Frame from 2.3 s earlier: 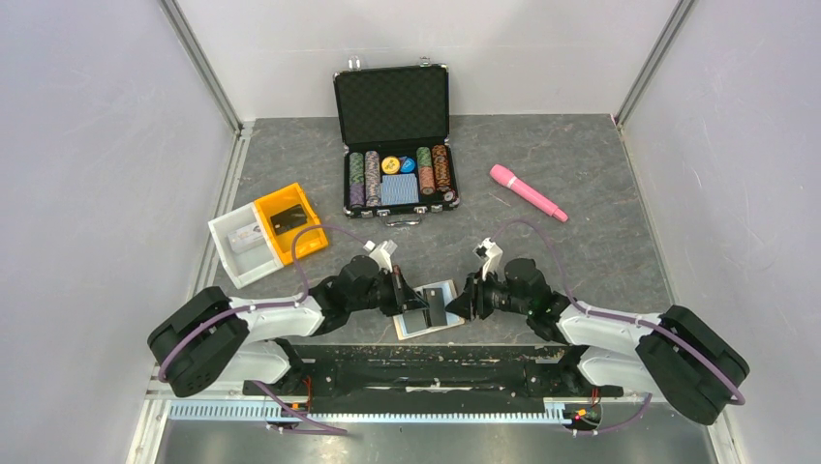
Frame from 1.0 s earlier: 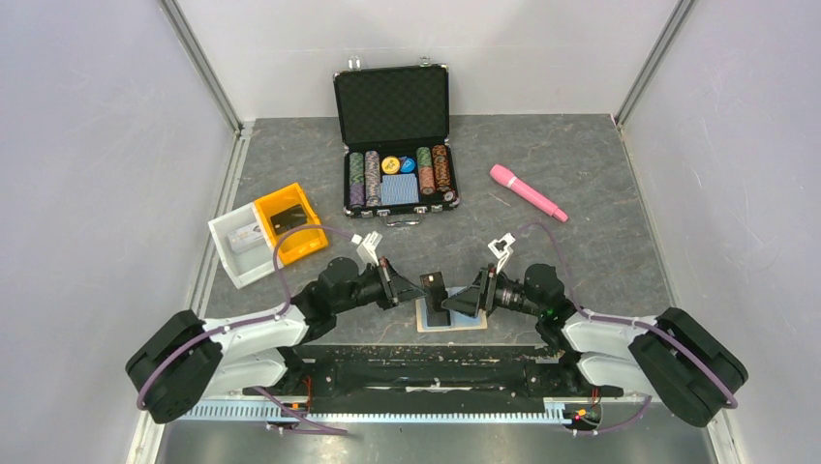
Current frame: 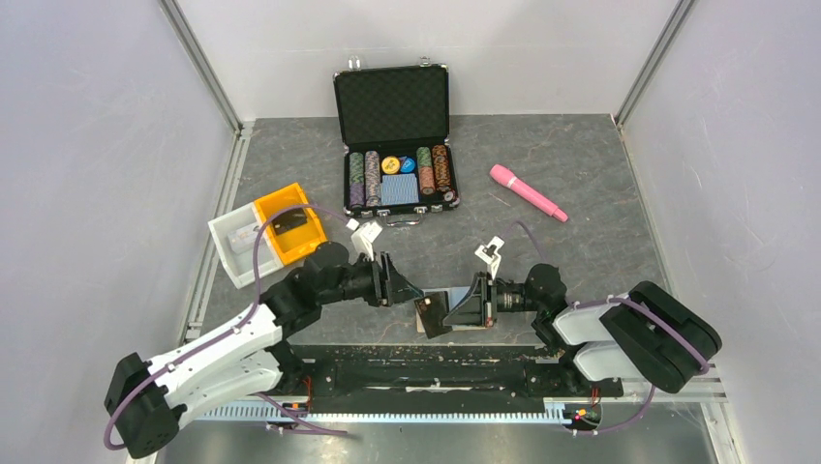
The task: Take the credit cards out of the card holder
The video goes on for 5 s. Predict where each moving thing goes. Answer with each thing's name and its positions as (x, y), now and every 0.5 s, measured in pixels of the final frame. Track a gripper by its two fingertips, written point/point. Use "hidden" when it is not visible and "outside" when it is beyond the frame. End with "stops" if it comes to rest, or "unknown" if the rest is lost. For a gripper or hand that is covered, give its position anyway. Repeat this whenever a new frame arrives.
black credit card: (432, 315) (431, 328) (431, 331) (430, 334) (420, 322) (394, 284) (368, 246) (303, 209) (289, 210) stops
robot's left gripper: (412, 292)/(422, 293) (418, 304)/(426, 307) (416, 309)/(425, 311) (426, 314)/(429, 315) (429, 318)/(429, 318) (415, 305)/(415, 305) (361, 237)/(361, 237) (290, 200)/(290, 200) (266, 198)/(266, 198) (268, 193)/(268, 193) (277, 201)/(277, 201)
robot's right gripper: (443, 321)/(443, 321) (443, 334)/(443, 334) (442, 337)/(442, 337) (442, 340)/(442, 340) (442, 340)/(442, 340) (439, 331)/(438, 331) (431, 309)/(440, 293) (445, 302)/(464, 283) (449, 299)/(470, 278) (454, 296)/(475, 274) (456, 298)/(478, 275)

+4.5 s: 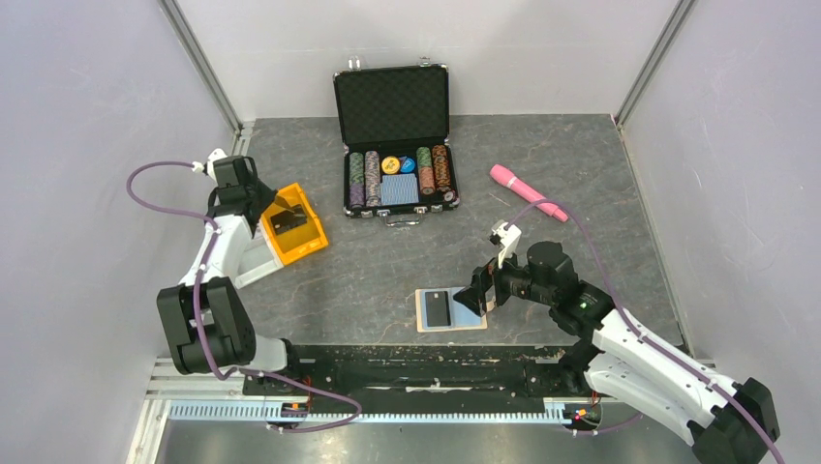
robot's left gripper: (268, 194)/(268, 194) (277, 201)/(277, 201) (278, 205)/(282, 202) (273, 195)/(281, 188) (294, 189)/(305, 180) (352, 255)/(363, 250) (383, 292)/(391, 289) (410, 306)/(415, 305) (423, 314)/(423, 314) stops
robot's right gripper: (454, 296)/(475, 274) (456, 298)/(478, 275) (457, 298)/(479, 275) (460, 291)/(485, 271) (456, 295)/(481, 277) (454, 299)/(475, 289) (448, 307)/(455, 304) (447, 310)/(455, 307) stops

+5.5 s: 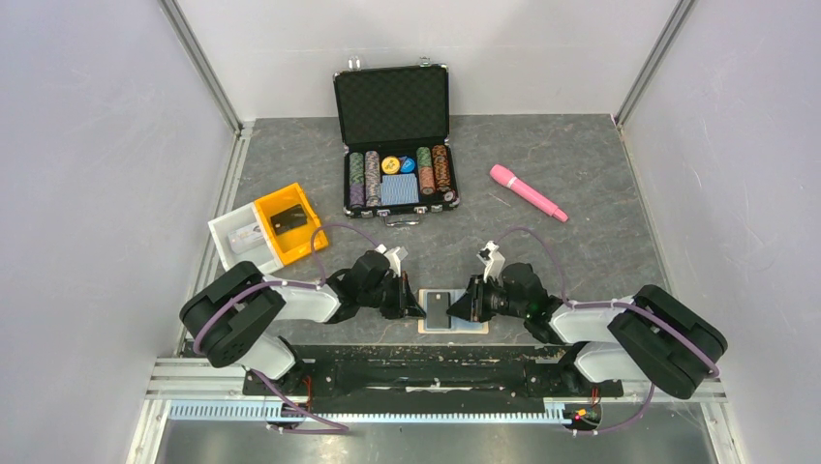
robot's right gripper: (446, 311)/(449, 311) (445, 307)/(445, 307) (445, 307)/(445, 307) (454, 306)/(454, 306) (459, 304)/(460, 303) (456, 307)/(459, 306) (453, 311)/(456, 311) (451, 312)/(455, 311) (453, 310)/(453, 310) (456, 306)/(456, 306) (469, 300)/(469, 300)

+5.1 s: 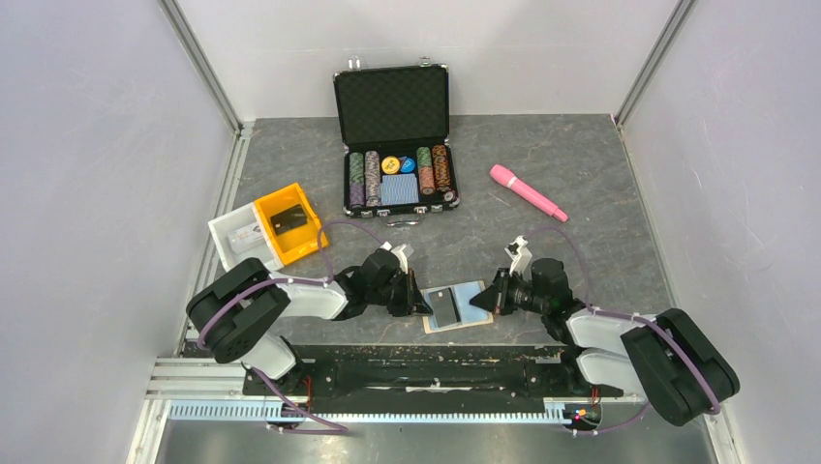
robot's right gripper: (470, 301)/(470, 301) (461, 306)/(464, 305) (455, 310)/(458, 309) (454, 310)/(454, 310) (466, 305)/(466, 305) (458, 301)/(462, 300) (453, 305)/(455, 304) (456, 302)/(456, 302) (459, 304)/(459, 304) (458, 303)/(458, 303) (467, 300)/(467, 300)

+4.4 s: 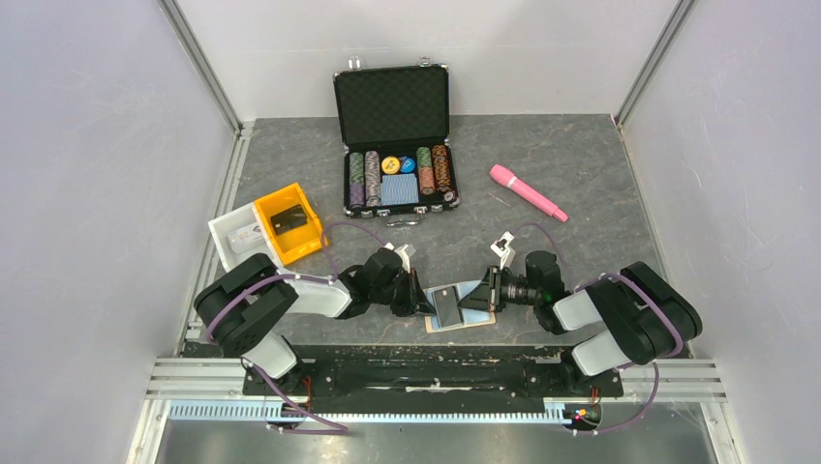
black credit card: (448, 306) (455, 304) (468, 298) (474, 280) (450, 302) (443, 309) (436, 303) (388, 258) (298, 209) (295, 211) (291, 212)
robot's left gripper: (434, 313)/(434, 313) (434, 313)/(434, 313) (433, 313)/(433, 313) (421, 311)/(430, 310) (421, 280)/(436, 284) (424, 297)/(432, 301) (432, 301)/(432, 301) (379, 253)/(379, 253) (289, 206)/(289, 206) stops
robot's right gripper: (458, 304)/(458, 304) (466, 300)/(466, 300) (475, 294)/(475, 294) (482, 275)/(482, 275) (459, 296)/(459, 296) (451, 302)/(451, 302) (451, 304)/(451, 298) (453, 290)/(469, 271) stops

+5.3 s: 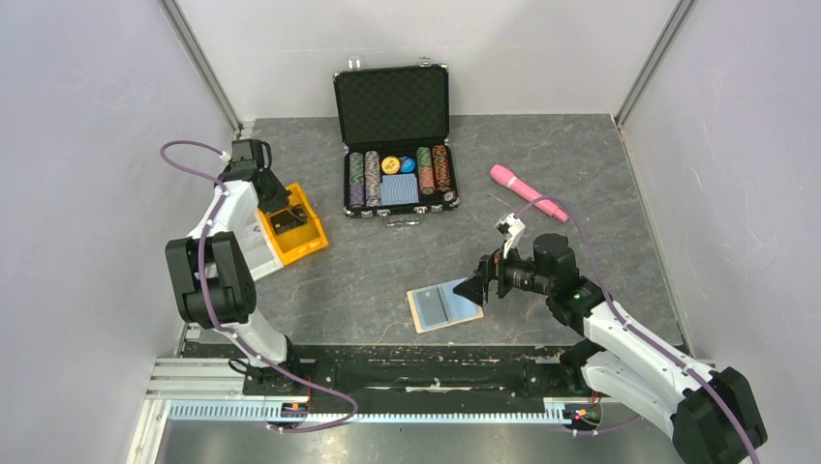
robot's left gripper: (285, 205)/(285, 205) (285, 207)/(287, 206) (282, 204)/(287, 200) (280, 204)/(289, 198) (275, 193)/(287, 185) (331, 206)/(344, 201) (386, 274)/(390, 273) (391, 291)/(397, 289) (370, 281)/(379, 278) (368, 284)/(377, 281) (369, 288)/(378, 285)
robot's right gripper: (454, 289)/(472, 272) (455, 288)/(474, 271) (456, 288)/(475, 272) (456, 287)/(476, 271) (460, 290)/(482, 273) (459, 292)/(480, 279) (452, 301)/(460, 296) (434, 313)/(457, 300) (425, 312)/(450, 296) (421, 313)/(447, 297) (423, 310)/(442, 298)

